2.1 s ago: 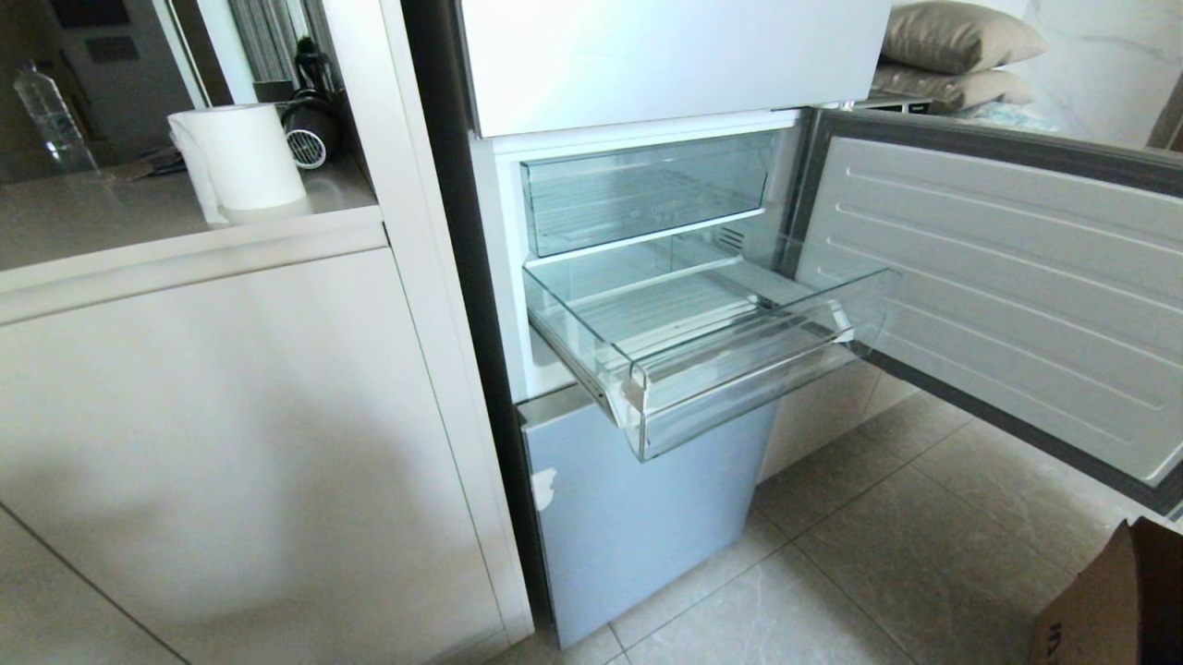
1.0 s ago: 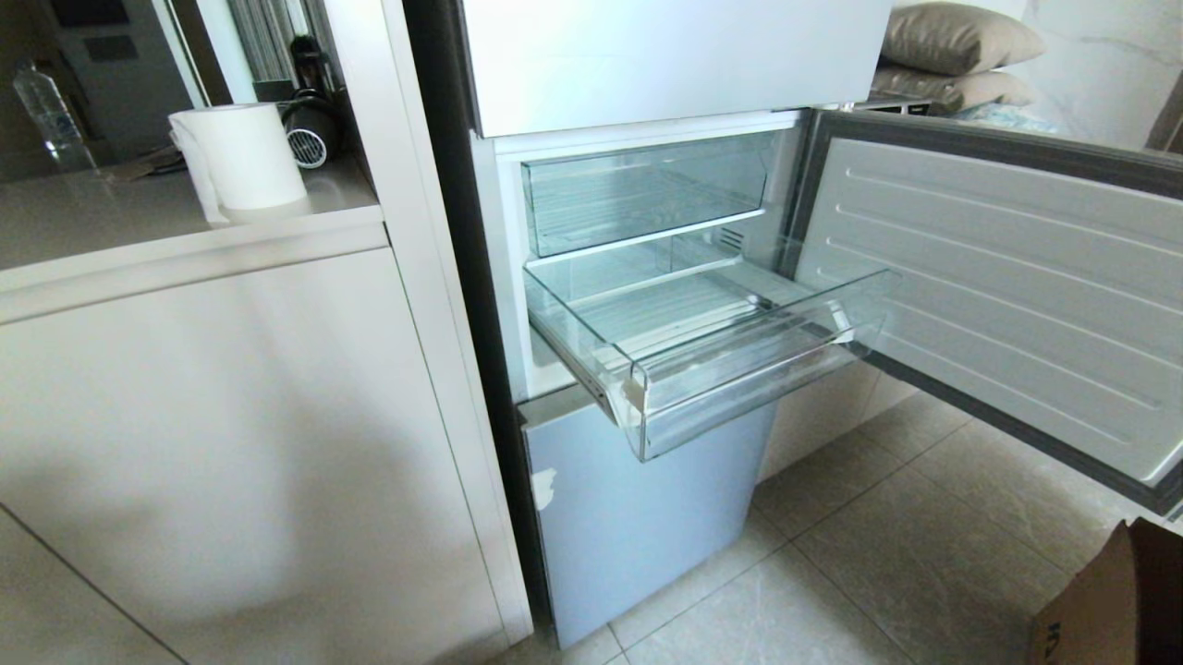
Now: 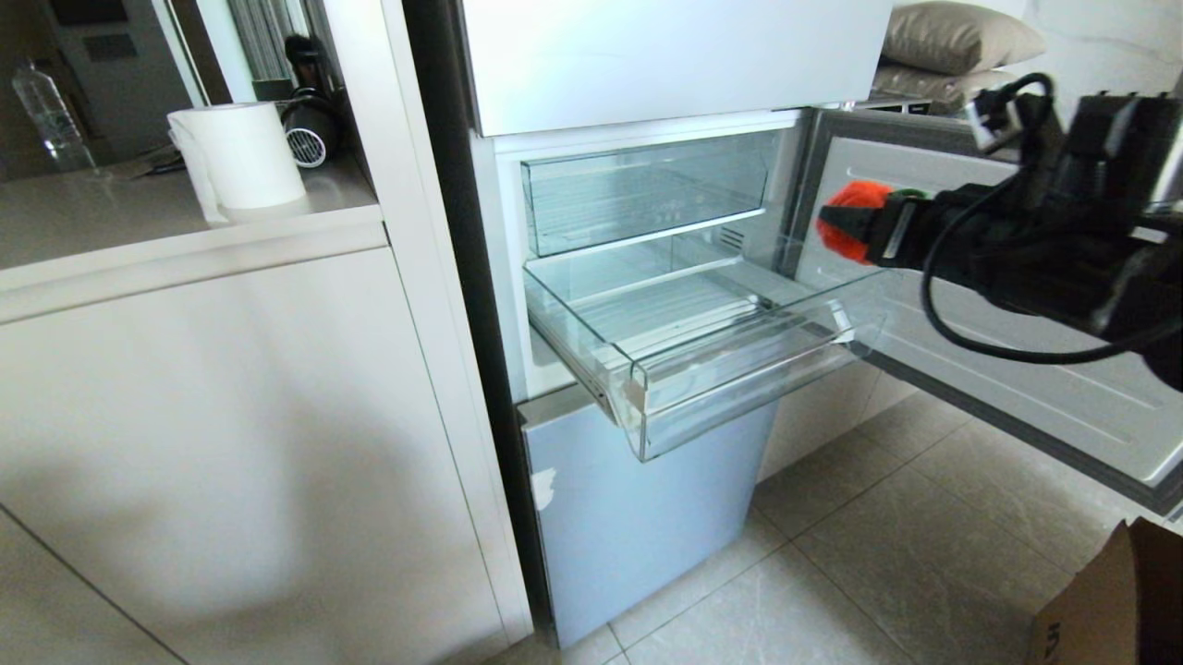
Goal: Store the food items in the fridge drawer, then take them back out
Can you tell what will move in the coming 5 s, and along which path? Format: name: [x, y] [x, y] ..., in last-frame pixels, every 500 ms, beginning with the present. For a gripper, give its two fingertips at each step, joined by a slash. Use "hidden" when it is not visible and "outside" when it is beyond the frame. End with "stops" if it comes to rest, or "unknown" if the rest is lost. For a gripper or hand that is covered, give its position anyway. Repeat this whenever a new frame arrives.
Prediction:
orange bell pepper: [858, 222] [763, 242] [701, 289] [652, 331] [621, 335] [613, 335] [620, 335] stops
robot's right gripper: [828, 206]/[884, 213] [718, 216]/[765, 216] [693, 264]/[745, 261] [703, 235]/[759, 235] [820, 209]/[822, 209] [1118, 274]/[1121, 275] outside outside outside outside outside

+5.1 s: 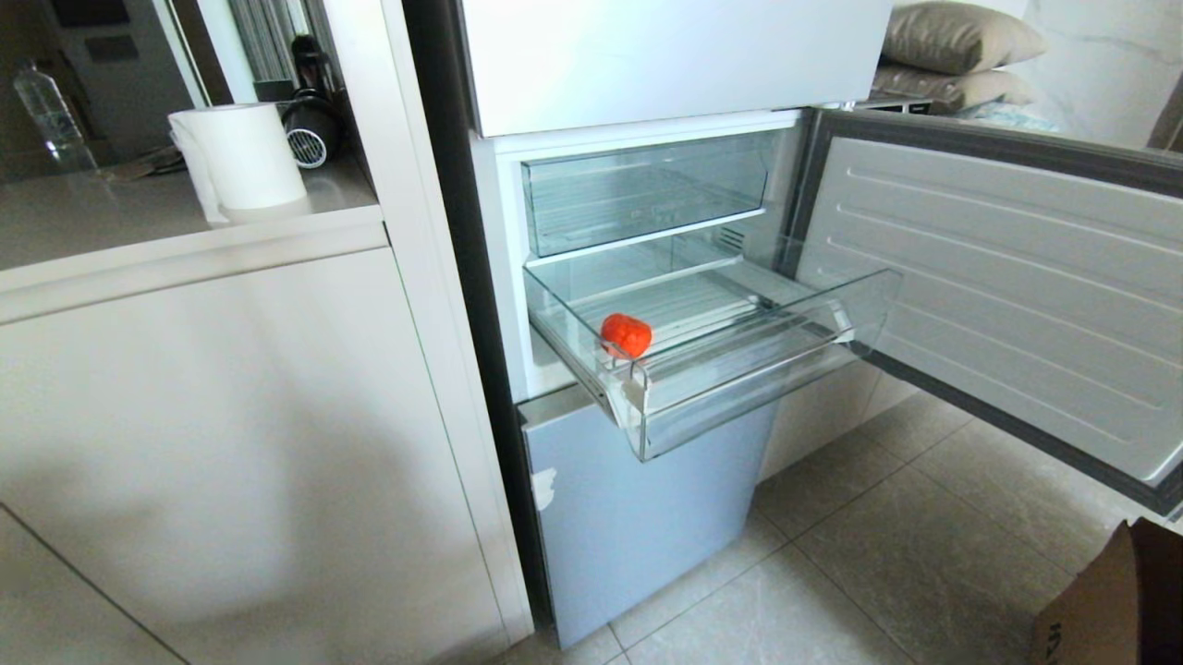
red apple: hidden hidden hidden hidden hidden hidden hidden [961, 288] [811, 209] [759, 248] [746, 301]
robot's right gripper: outside outside outside outside outside outside outside [929, 285]/[1001, 290] [778, 205]/[832, 207] [730, 234]/[777, 232] [719, 242]/[779, 241]

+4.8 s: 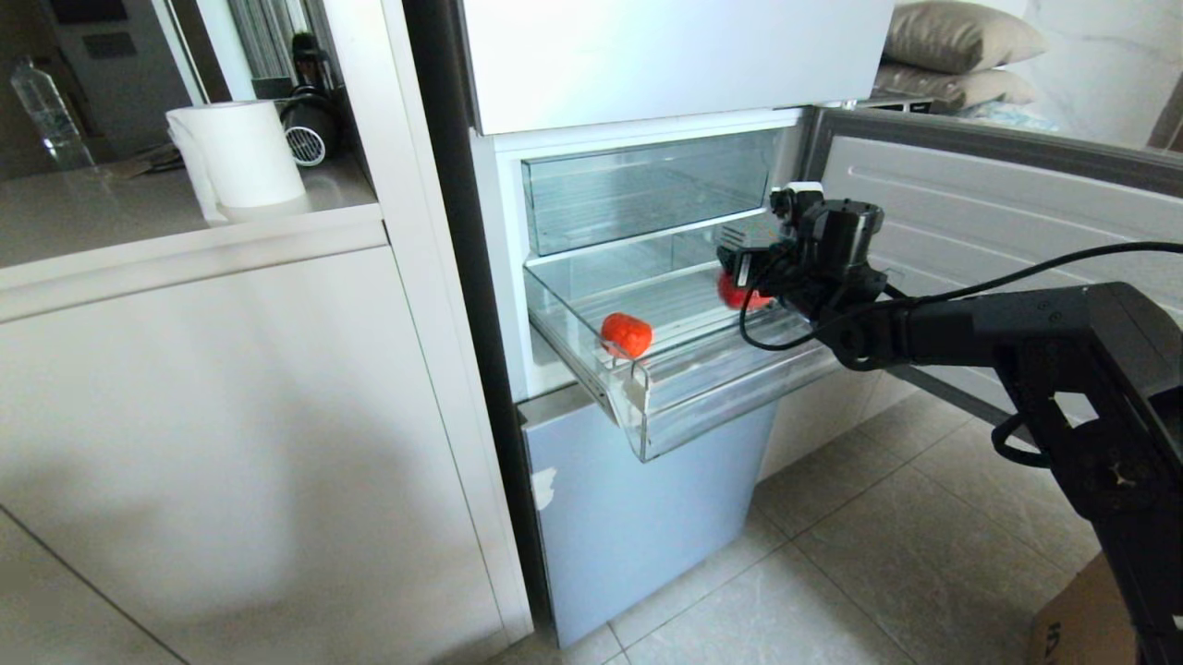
orange bell pepper: [627, 336] [627, 336] [627, 336] [627, 336] [627, 336] [623, 334] [577, 303] [556, 290] stops
red apple: [745, 286] [747, 323] [747, 325] [747, 325] [747, 325] [745, 325] [692, 292] [671, 279] stops
clear plastic fridge drawer: [699, 334] [699, 334] [699, 334] [699, 334] [699, 334] [695, 333] [661, 303] [647, 290] stops
robot's left gripper: outside outside outside outside outside outside outside outside outside [6, 663]/outside [293, 457]/[296, 460]
robot's right gripper: [720, 243]/[776, 242] [732, 231]/[785, 233] [797, 261]/[799, 261] [929, 331]/[931, 331] [849, 382]/[850, 382] [749, 389]/[750, 389] [704, 324]/[705, 324] [751, 378]/[752, 377] [976, 419]/[978, 419] outside outside

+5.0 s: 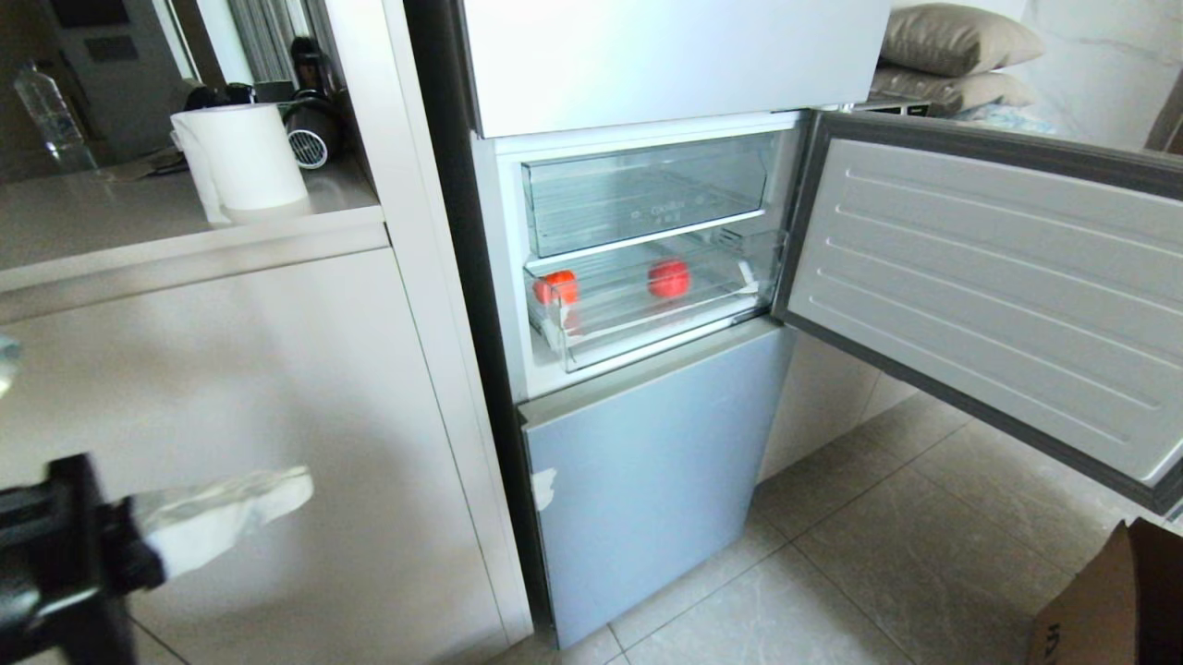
robot's left gripper: [293, 457]/[296, 460] [547, 350]/[550, 351] [600, 332]/[603, 332] [596, 336]/[599, 336] [583, 323]/[585, 323] [551, 296]/[554, 296] [568, 270]/[571, 270] [584, 219]/[588, 218] [189, 171]/[194, 171] outside outside

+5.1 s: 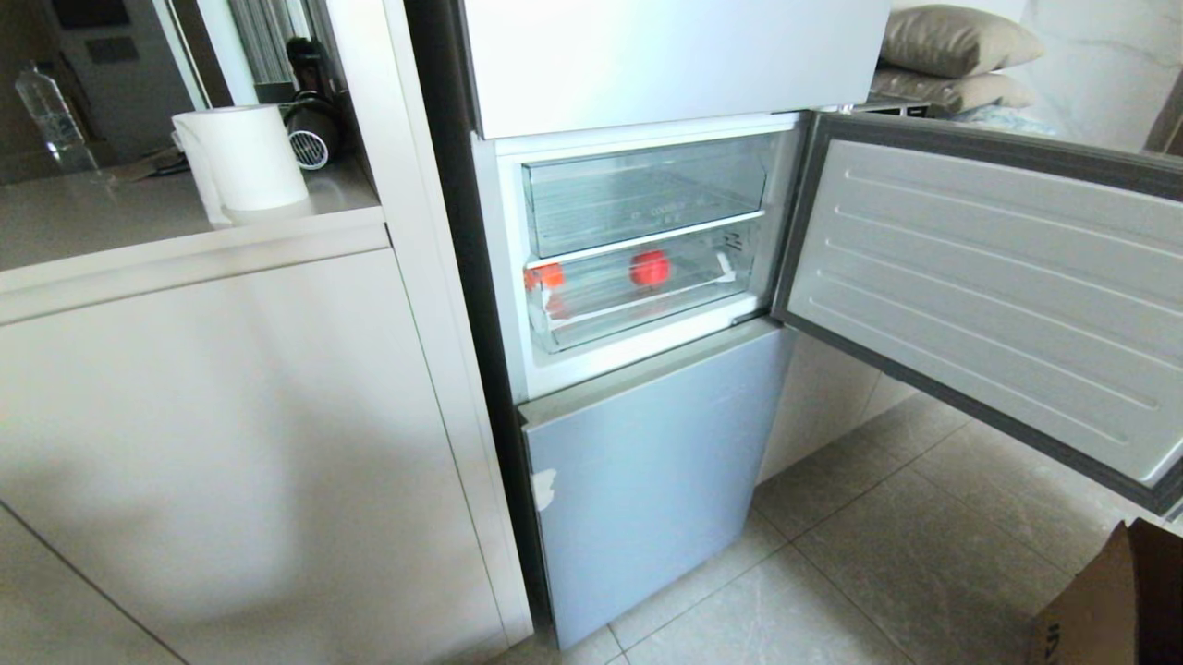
robot's right gripper: outside [763, 310]/[763, 310] outside stops

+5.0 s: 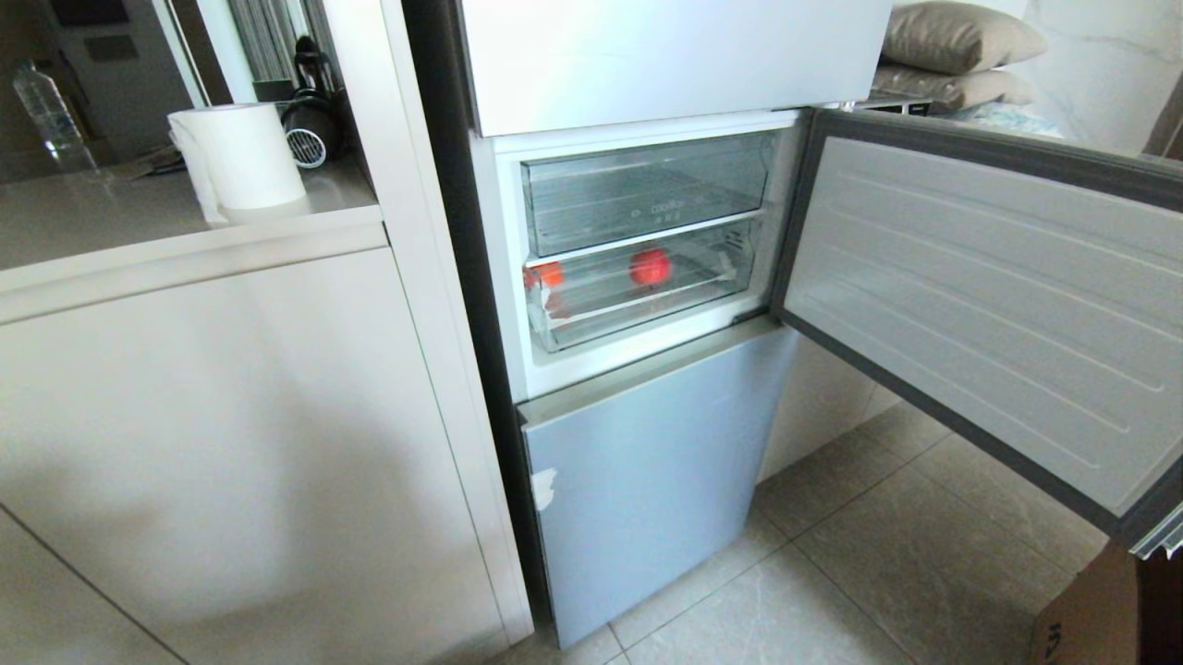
silver fridge door: [1002, 312] [998, 316] [985, 322] [967, 329] [883, 329] [799, 326] [699, 286] [664, 260] stops
robot's right gripper: outside outside outside outside [1003, 288]/[1003, 290] [828, 293]/[829, 294] [673, 247]/[674, 248] [617, 239]/[618, 240] [672, 274]/[674, 274] [1073, 451]/[1076, 450] outside

